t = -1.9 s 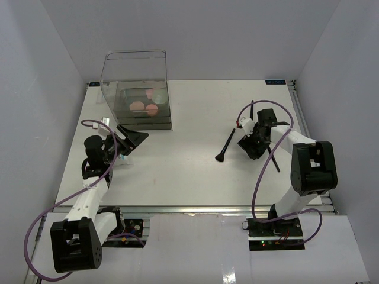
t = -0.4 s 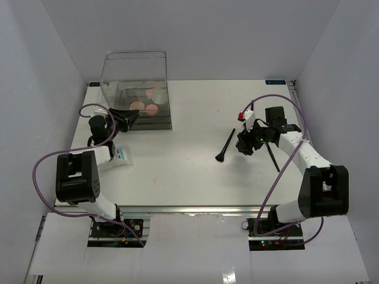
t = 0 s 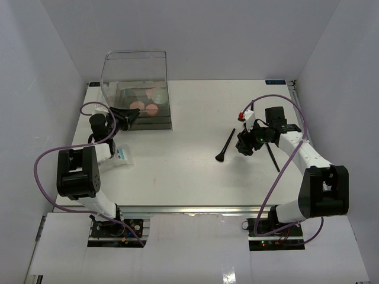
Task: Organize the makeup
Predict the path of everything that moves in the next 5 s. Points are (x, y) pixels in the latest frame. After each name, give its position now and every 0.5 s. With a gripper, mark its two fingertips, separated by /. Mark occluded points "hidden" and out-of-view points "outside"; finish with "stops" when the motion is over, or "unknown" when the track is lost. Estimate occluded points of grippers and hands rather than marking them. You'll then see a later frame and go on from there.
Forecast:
clear hinged organizer lid: (136, 83) (136, 82) (136, 79) (135, 73) (134, 68) (134, 65) (134, 65) (135, 67) (138, 76) stops
black square makeup sponge: (245, 148) (236, 150) (199, 150) (169, 126) (153, 104) (153, 88) (157, 89) (162, 96) (164, 99) stops
robot's left gripper: (138, 112)/(138, 109) (139, 111)/(139, 110) (135, 106)/(135, 105) (133, 95)/(133, 95) (131, 86)/(131, 86) (130, 83)/(130, 83) (130, 82)/(129, 82) (128, 84)/(128, 83) (131, 105)/(132, 100) (139, 131)/(142, 122) (142, 125)/(144, 117)
robot's right gripper: (239, 150)/(247, 140) (233, 152)/(240, 141) (194, 154)/(195, 138) (163, 138)/(161, 123) (152, 113)/(150, 100) (150, 92)/(152, 80) (151, 97)/(154, 82) (153, 109)/(155, 92) (170, 166)/(161, 148) (205, 140)/(209, 120) (226, 136)/(231, 124)

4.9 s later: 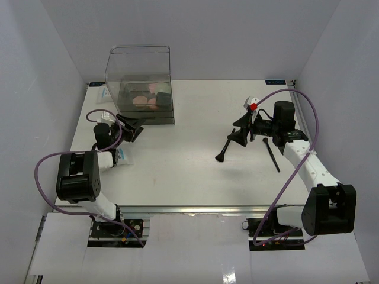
upper clear organizer drawer: (147, 103) (147, 103) (147, 103) (147, 102) (147, 111) (147, 118) stops
slim black makeup brush: (271, 154) (271, 154) (271, 154) (271, 154) (271, 154) (271, 154) (271, 154) (271, 154) (271, 154) (273, 154) (245, 142)
robot's left gripper: (142, 127)/(145, 119) (144, 116)/(145, 112) (145, 113)/(145, 111) (145, 114)/(145, 113) (146, 127)/(146, 127) (146, 132)/(147, 127) (143, 134)/(146, 127) (137, 135)/(146, 130) (138, 136)/(147, 134) stops
robot's right gripper: (226, 136)/(232, 124) (225, 137)/(229, 126) (225, 137)/(229, 126) (226, 137)/(229, 126) (226, 137)/(230, 126) (226, 137)/(231, 126) (226, 138)/(232, 128) (242, 135)/(256, 127) (269, 146)/(282, 143) (269, 156)/(275, 154) (271, 153)/(272, 153)

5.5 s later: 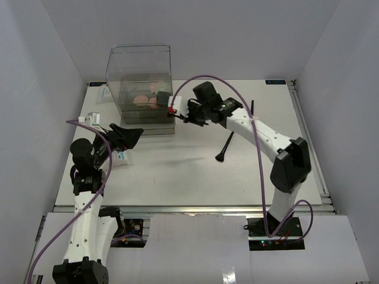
slim black makeup brush: (187, 119) hidden hidden (150, 128) (150, 128) (150, 128) (150, 128) (150, 128) hidden hidden (150, 128)
black round powder brush: (226, 146) (226, 146) (226, 146) (226, 146) (226, 146) (226, 146) (226, 145) (223, 147) (191, 129) (165, 124) (150, 122)
robot's left gripper: (130, 130)/(142, 129) (127, 134)/(140, 130) (133, 136)/(143, 134) (175, 145)/(185, 146) (222, 140)/(231, 143) (220, 140)/(228, 144) (223, 145)/(228, 148) (224, 147)/(226, 148) (199, 138)/(201, 139) (150, 123)/(151, 121) (152, 122)/(152, 120)
robot's right gripper: (188, 121)/(189, 120) (148, 118)/(148, 116) (155, 127)/(157, 115) (217, 128)/(221, 118) (258, 138)/(265, 134) stops

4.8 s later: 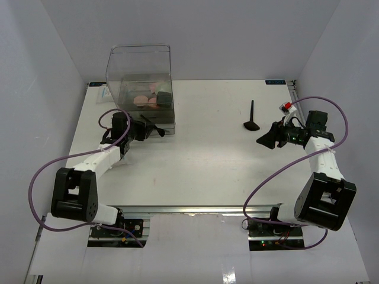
black round powder brush: (153, 125) (149, 119) (157, 119) (160, 119) (160, 119) (160, 119) (160, 119) hidden hidden hidden hidden
robot's left gripper: (153, 126)/(153, 124) (152, 122)/(151, 114) (151, 118)/(150, 107) (128, 129)/(136, 124) (122, 133)/(136, 131) (119, 134)/(134, 132) (119, 134)/(134, 132) (117, 135)/(132, 132) (115, 137)/(130, 132) (114, 137)/(129, 132) (127, 139)/(136, 134)
robot's right gripper: (257, 140)/(263, 136) (256, 141)/(263, 137) (254, 141)/(262, 137) (250, 117)/(263, 115) (243, 113)/(254, 111) (249, 116)/(254, 115) (247, 120)/(249, 120) (198, 122)/(198, 119) (146, 117)/(146, 115) (150, 123)/(150, 110) (166, 137)/(166, 125)

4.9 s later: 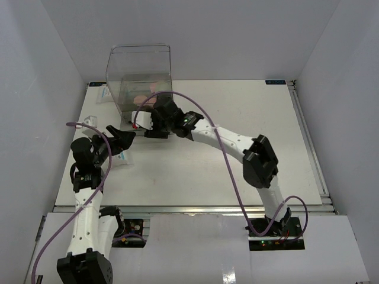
upper clear organizer drawer: (147, 118) (147, 118) (147, 118) (147, 110) (147, 103) stops
lower clear organizer drawer: (148, 108) (148, 108) (148, 108) (148, 108) (148, 108) (148, 107) (147, 107) (147, 107) (147, 107) (148, 109) (148, 118)
slim black makeup brush: hidden (150, 128) (150, 128) (149, 119) (149, 112) stops
black round powder brush: hidden (160, 119) (160, 119) (160, 111) (159, 103) stops
black fan brush: hidden (150, 121) (150, 121) (150, 114) (150, 108) stops
robot's left gripper: (122, 137)/(134, 132) (149, 149)/(151, 146) (150, 148)/(151, 146) (149, 127)/(150, 124) (148, 117)/(149, 115) (148, 115)/(149, 113) (139, 127)/(140, 121) (141, 124)/(142, 119) (142, 120)/(142, 116) (142, 118)/(142, 117) (143, 133)/(143, 132)
robot's right gripper: (156, 132)/(156, 118) (205, 147)/(205, 147) (222, 145)/(222, 145) (223, 146)/(223, 146) (224, 145)/(224, 145) stops

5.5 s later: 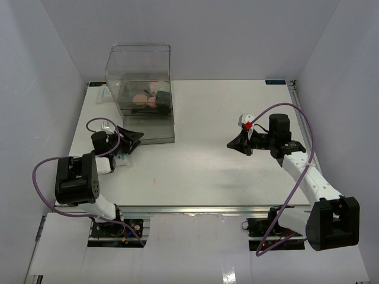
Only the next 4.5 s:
white packet with blue label: (114, 159) (114, 159) (114, 159) (111, 158) (116, 148) (128, 131) (141, 116) (152, 114) (154, 117) (155, 121)
robot's left gripper: (140, 141)/(143, 133) (128, 138)/(135, 128) (117, 164)/(121, 149) (114, 170)/(116, 156) (106, 165)/(106, 162) (108, 146)/(108, 144) (137, 121)/(138, 120) (150, 120)/(152, 120) (153, 123)/(155, 124) (155, 132)/(156, 133)

